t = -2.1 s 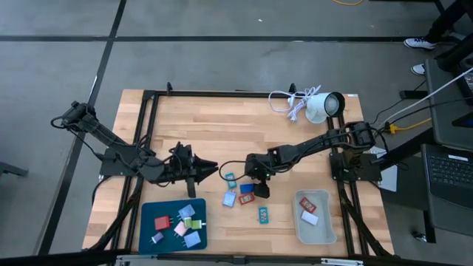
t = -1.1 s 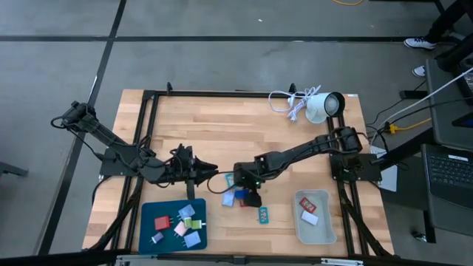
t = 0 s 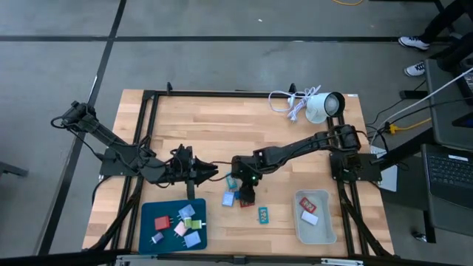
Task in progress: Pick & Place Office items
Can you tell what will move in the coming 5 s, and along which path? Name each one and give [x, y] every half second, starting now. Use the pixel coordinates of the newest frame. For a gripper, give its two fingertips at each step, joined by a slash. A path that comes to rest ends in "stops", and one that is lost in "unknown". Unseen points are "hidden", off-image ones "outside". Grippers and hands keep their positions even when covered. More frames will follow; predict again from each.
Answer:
teal eraser: [231, 182] hidden [236, 180] [237, 181] [239, 182] [262, 154] [297, 184] hidden hidden [315, 202] [315, 202]
robot's left gripper: [219, 167]/[219, 171] [197, 144]/[198, 149] [185, 153]/[185, 158] [185, 157]/[186, 162] [191, 162]/[193, 166] [193, 160]/[194, 165] [193, 160]/[194, 165] [211, 168]/[213, 173] [221, 168]/[224, 173] [226, 182]/[232, 186] [227, 195]/[237, 198]
robot's right gripper: [240, 197]/[242, 188] [226, 181]/[233, 175] [225, 182]/[233, 175] [228, 181]/[233, 178] [231, 181]/[233, 179] [242, 144]/[244, 142] [291, 182]/[293, 180] [306, 206]/[307, 204] [303, 210]/[312, 200] [300, 188]/[308, 179] [300, 173]/[305, 163]

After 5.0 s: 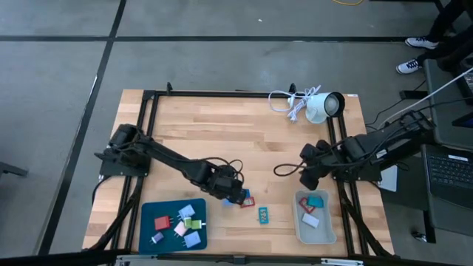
light blue charger plug: [228, 199] [228, 199] [228, 199] [228, 199] [227, 199] hidden hidden hidden [163, 236] hidden hidden
robot's left gripper: [227, 195]/[237, 198] [224, 201]/[237, 203] [223, 197]/[236, 199] [220, 203]/[234, 204] [219, 202]/[232, 204] [220, 202]/[230, 204] [228, 189]/[237, 191] [205, 218]/[213, 223] [164, 234]/[172, 242] [167, 236]/[175, 242] [160, 236]/[171, 246]

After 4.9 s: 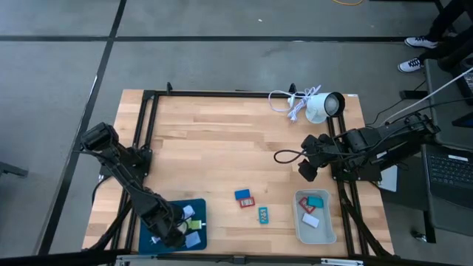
dark blue eraser: [242, 194] [242, 194] [242, 194] [242, 194] [242, 194] [242, 194] [242, 194] [243, 194] [244, 194] [250, 192] [255, 190]
robot's left gripper: [161, 236]/[171, 245] [172, 230]/[184, 239] [214, 175]/[223, 185] [233, 164]/[241, 174] [230, 158]/[233, 171] [229, 183]/[230, 196] [236, 192]/[239, 205] [234, 191]/[238, 204] [235, 188]/[239, 201] [237, 189]/[239, 195] [242, 187]/[244, 194]
robot's right gripper: [299, 165]/[305, 156] [297, 164]/[304, 155] [296, 162]/[302, 152] [290, 174]/[294, 164] [267, 165]/[275, 158] [277, 136]/[288, 133] [277, 138]/[288, 134] [277, 139]/[288, 134] [276, 140]/[287, 135] [275, 141]/[285, 136] [274, 130]/[285, 125]

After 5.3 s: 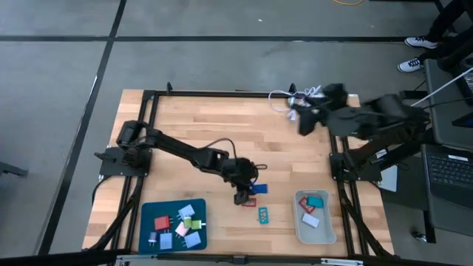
dark blue eraser: [259, 189] [280, 184] [286, 181] [283, 174] [277, 171] [280, 168] [281, 166] [283, 163] [282, 164] [282, 163] [300, 185]
robot's left gripper: [254, 186]/[254, 193] [277, 181]/[276, 188] [281, 180]/[280, 186] [269, 181]/[265, 182] [271, 174]/[267, 174] [273, 171]/[270, 171] [273, 171]/[270, 171] [277, 166]/[272, 166] [276, 166]/[272, 166] [276, 166]/[271, 167] [268, 144]/[266, 146]
robot's right gripper: [292, 105]/[304, 99] [305, 125]/[315, 119] [305, 152]/[313, 147] [299, 168]/[304, 158] [291, 173]/[293, 158] [287, 178]/[287, 162] [284, 175]/[284, 160] [282, 170]/[283, 160] [280, 171]/[280, 161] [280, 166]/[280, 162] [300, 186]/[300, 182]

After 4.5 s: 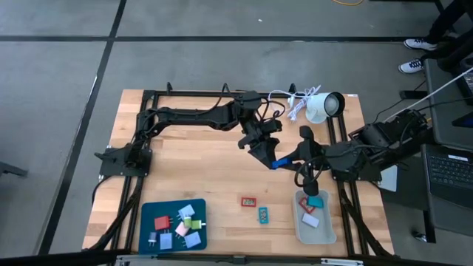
dark blue eraser: [282, 163] [300, 185] [302, 204] [304, 224] [305, 232] stops
red eraser: [248, 202] [248, 202] [248, 202] [248, 202] [248, 202] [248, 202] hidden [252, 200] [270, 193] [277, 173] [277, 167]
robot's left gripper: [276, 166]/[271, 167] [268, 144]/[266, 146] [262, 143]/[262, 146] [255, 153]/[255, 161] [248, 172]/[246, 182] [247, 195]/[247, 207] [246, 195]/[246, 207] [246, 200]/[246, 206] [268, 198]/[267, 201] [276, 172]/[273, 173] [276, 169]/[272, 170]
robot's right gripper: [280, 166]/[280, 162] [300, 186]/[300, 182] [317, 220]/[318, 218] [313, 222]/[318, 211] [306, 218]/[312, 207] [307, 219]/[311, 208] [307, 220]/[311, 208] [304, 217]/[308, 206] [295, 192]/[298, 182] [302, 164]/[300, 150] [284, 176]/[283, 159]

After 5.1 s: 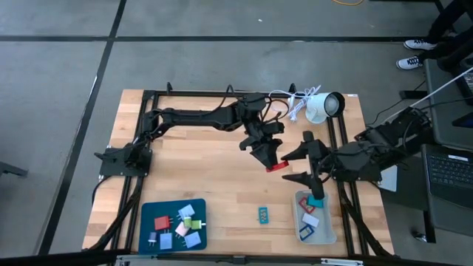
red eraser: [277, 166] [278, 166] [288, 180] [297, 193] [305, 206] [303, 215] [302, 219] stops
robot's left gripper: [276, 168]/[272, 169] [277, 168]/[272, 168] [276, 167]/[273, 168] [276, 135]/[274, 135] [272, 130]/[270, 130] [263, 153]/[261, 156] [263, 165]/[261, 170] [256, 153]/[256, 158] [251, 152]/[250, 157] [248, 154]/[247, 159] [248, 157]/[246, 162]
robot's right gripper: [283, 178]/[282, 160] [282, 177]/[281, 161] [281, 171]/[280, 167] [289, 176]/[289, 172] [308, 212]/[309, 209] [311, 213]/[312, 210] [310, 216]/[314, 208] [297, 213]/[300, 206] [264, 201]/[272, 196] [254, 216]/[266, 214] [257, 218]/[269, 216]

